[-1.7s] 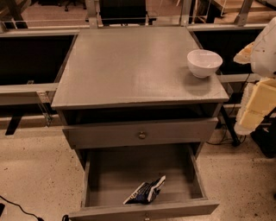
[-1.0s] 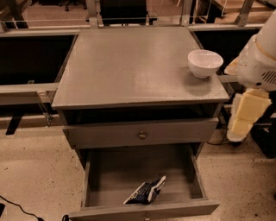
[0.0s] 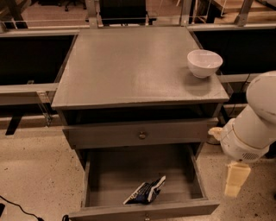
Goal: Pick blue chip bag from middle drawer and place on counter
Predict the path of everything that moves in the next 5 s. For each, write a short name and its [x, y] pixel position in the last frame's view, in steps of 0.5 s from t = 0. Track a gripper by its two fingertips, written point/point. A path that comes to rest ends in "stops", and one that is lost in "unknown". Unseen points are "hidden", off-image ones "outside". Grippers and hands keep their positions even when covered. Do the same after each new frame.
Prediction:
blue chip bag: [146, 192] [146, 192] [146, 192] [146, 192] [146, 192] [146, 192] [146, 192] [146, 192] [145, 192] [141, 193] [139, 190]
robot gripper: [209, 132]/[229, 196] [203, 137]/[222, 198] [188, 140]/[204, 199] [174, 141]/[188, 200] [169, 146]/[179, 205] [164, 150]/[171, 208] [164, 146]/[170, 203] [153, 153]/[165, 205] [145, 166]/[157, 202] [140, 179]/[148, 196] [144, 180]/[149, 190]

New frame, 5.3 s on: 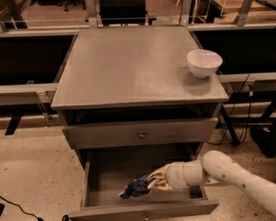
blue chip bag: [139, 186] [138, 166] [137, 146] [134, 121] [125, 86] [116, 64] [111, 58] [119, 76] [121, 82] [124, 82] [126, 83]
robot gripper: [147, 178]/[151, 185] [149, 155]/[154, 164] [151, 133]/[156, 142] [149, 105]/[154, 116] [138, 66]/[141, 78] [133, 45]/[133, 57] [127, 41]/[126, 52] [130, 22]/[127, 75] [134, 13]/[128, 83] [142, 17]/[140, 84] [155, 13]/[156, 78]

